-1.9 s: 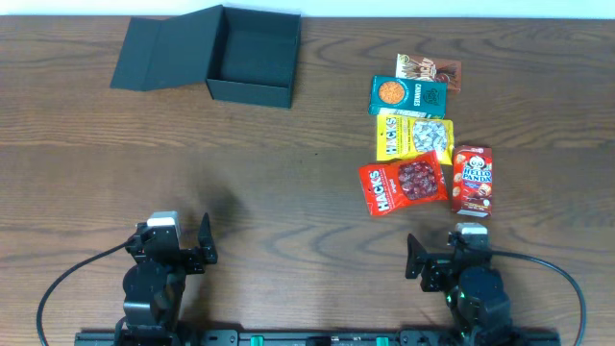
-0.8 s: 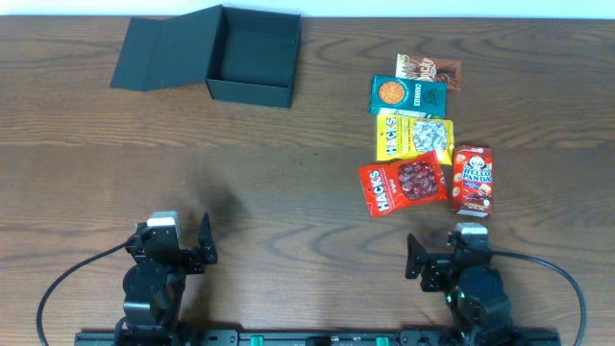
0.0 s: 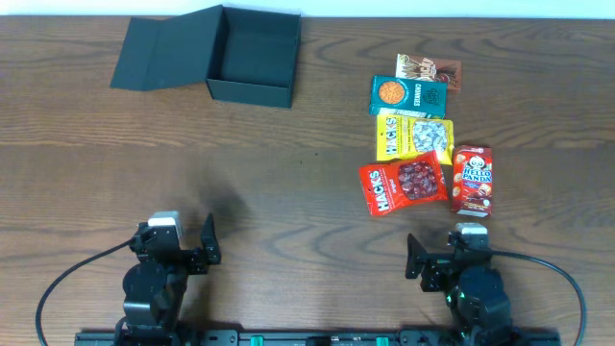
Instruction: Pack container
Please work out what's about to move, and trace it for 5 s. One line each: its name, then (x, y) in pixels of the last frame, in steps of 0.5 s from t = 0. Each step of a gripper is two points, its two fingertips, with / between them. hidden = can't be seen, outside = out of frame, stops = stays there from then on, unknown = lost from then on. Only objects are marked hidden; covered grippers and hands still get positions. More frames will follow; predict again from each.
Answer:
dark box with hinged lid: (209, 56) (209, 56) (209, 56) (209, 56) (209, 56) (209, 58) (209, 62) (209, 92) (219, 114) (244, 135) (244, 135)
robot's left gripper: (164, 218)/(211, 216) (202, 218)/(241, 224) (216, 221)/(252, 231) (209, 194)/(246, 198) (216, 106)/(255, 103) (229, 50)/(268, 45) (237, 80)/(273, 74) (230, 122)/(267, 123) (241, 140)/(274, 160) (276, 150)/(300, 181) (258, 123)/(302, 125)

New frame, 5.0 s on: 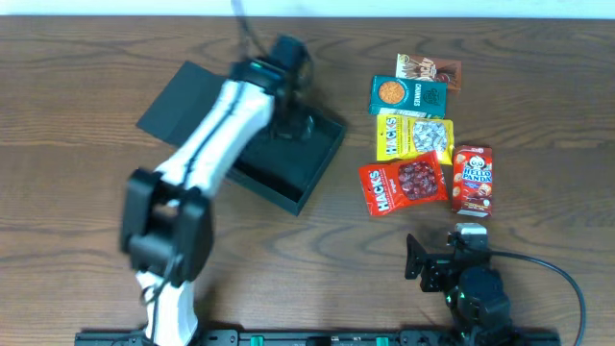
dark box with hinged lid: (244, 135) (244, 135) (244, 135) (244, 135) (262, 138) (288, 152) (288, 146) (280, 136) stops
robot's left gripper: (258, 123)/(302, 125) (252, 155)/(295, 139) (241, 180)/(280, 157) (240, 196)/(269, 171) (239, 183)/(251, 175) (238, 172)/(250, 170) (242, 166)/(243, 166) (239, 159)/(240, 159) (233, 151)/(234, 151) (234, 146)/(235, 146) (213, 142)/(256, 146)

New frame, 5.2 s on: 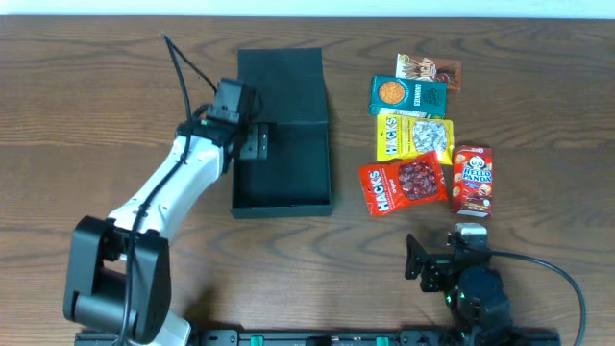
robot's left gripper: (213, 132)/(256, 134) (183, 104)/(234, 100) (179, 126)/(229, 120) (181, 140)/(231, 134) (184, 119)/(234, 112) (175, 112)/(226, 105) (175, 115)/(225, 108) stops
robot's right gripper: (410, 237)/(457, 236) (410, 237)/(457, 236) (410, 236)/(457, 235) (396, 213)/(430, 207) (415, 177)/(443, 180) (396, 94)/(434, 112) (391, 59)/(415, 93) (393, 34)/(414, 67) (417, 19)/(426, 58) (400, 7)/(407, 49) (404, 39)/(402, 85)

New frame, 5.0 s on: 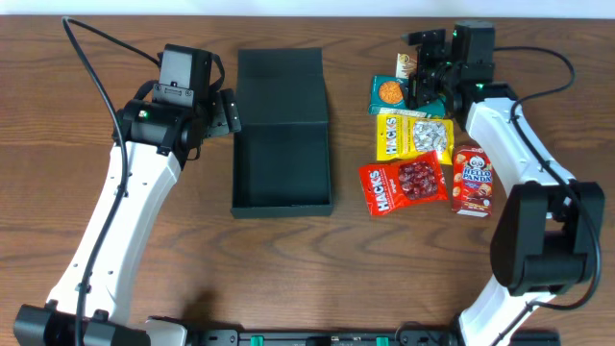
robot's right gripper: (403, 38)/(402, 84) (408, 54)/(406, 98) (408, 68)/(406, 109) (407, 79)/(405, 118) (408, 86)/(407, 113) (406, 96)/(407, 113) (405, 102)/(405, 105) (401, 105)/(401, 105) (404, 81)/(404, 81) (446, 12)/(446, 12) (443, 34)/(443, 34)

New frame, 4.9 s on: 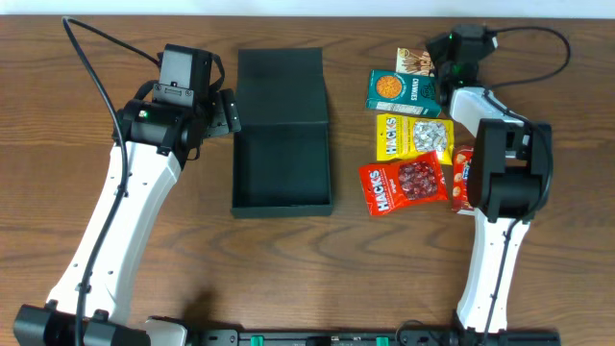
teal cookie box: (404, 92) (404, 92) (398, 104) (393, 116) (387, 128) stops
brown chocolate stick packet: (429, 65) (429, 65) (420, 77) (411, 88) (402, 100) stops
yellow Hacks candy bag: (414, 138) (414, 138) (413, 149) (411, 160) (409, 170) stops
red Hacks candy bag: (403, 184) (403, 184) (403, 195) (403, 206) (403, 217) stops
robot's right gripper: (443, 36)/(443, 36) (439, 41)/(439, 41) (433, 52)/(433, 52) (416, 68)/(416, 68) (398, 74)/(398, 74) (411, 38)/(428, 44) (414, 70)/(462, 70) (397, 144)/(430, 114) (384, 156)/(403, 114) (380, 138)/(392, 91) (390, 134)/(395, 91)

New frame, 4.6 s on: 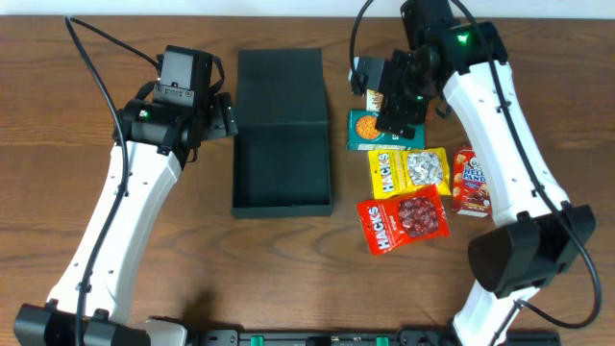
teal cookie box: (386, 131) (386, 131) (386, 131) (386, 130) (385, 129) (385, 129) (385, 133) (380, 133) (371, 117) (313, 136) (276, 135)
robot's left gripper: (170, 121)/(220, 113) (170, 121)/(220, 113) (170, 122)/(220, 114) (169, 124)/(220, 116) (167, 124)/(217, 116) (166, 124)/(217, 116) (164, 124)/(215, 115) (157, 123)/(209, 115) (85, 139)/(137, 117) (54, 162)/(102, 130) (59, 163)/(104, 128)
robot's right gripper: (382, 127)/(394, 80) (390, 138)/(394, 95) (386, 146)/(385, 107) (382, 146)/(381, 111) (380, 144)/(379, 110) (379, 145)/(378, 115) (379, 148)/(379, 120) (375, 148)/(375, 122) (368, 127)/(367, 96) (306, 156)/(301, 122) (258, 139)/(273, 116)

